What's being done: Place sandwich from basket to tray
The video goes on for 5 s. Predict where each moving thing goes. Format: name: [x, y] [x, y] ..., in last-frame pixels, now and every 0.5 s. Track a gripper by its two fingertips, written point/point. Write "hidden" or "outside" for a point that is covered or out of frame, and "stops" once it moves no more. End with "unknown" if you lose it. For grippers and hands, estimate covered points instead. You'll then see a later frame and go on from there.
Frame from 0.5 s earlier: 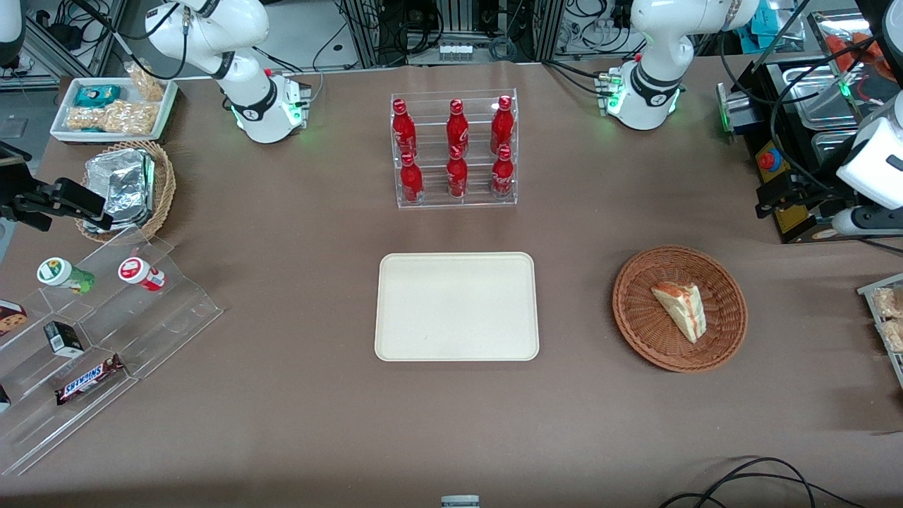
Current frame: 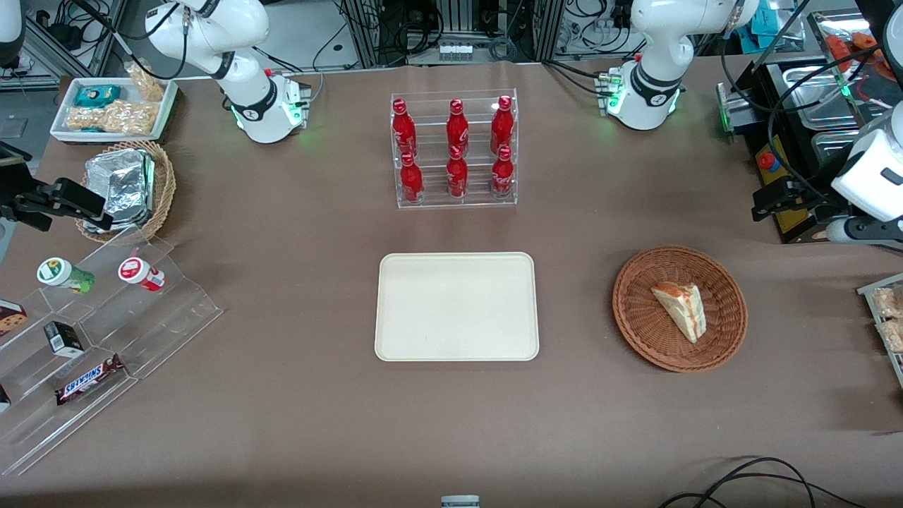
wedge sandwich: [680, 309] [680, 309] [680, 309] [680, 309] [680, 309] [683, 307] [651, 298] [555, 310] [478, 314] [454, 311] [454, 309]
gripper: [756, 216]/[814, 215] [745, 217]/[800, 216] [701, 263]/[747, 261] [687, 297]/[717, 272] [682, 312]/[703, 282] [685, 303]/[692, 292] [659, 288]/[664, 283] [556, 300]/[562, 299] [479, 306]/[485, 305] [452, 293]/[458, 292] [449, 298]/[465, 295]

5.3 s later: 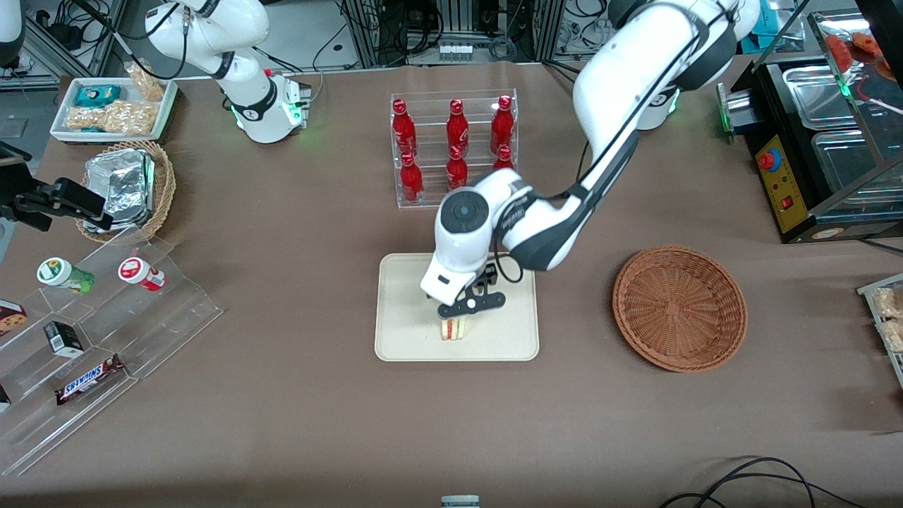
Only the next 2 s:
gripper: [443, 298]/[477, 290] [500, 277]/[543, 259] [589, 283]/[633, 263] [666, 247]/[714, 231] [726, 213]/[780, 207]

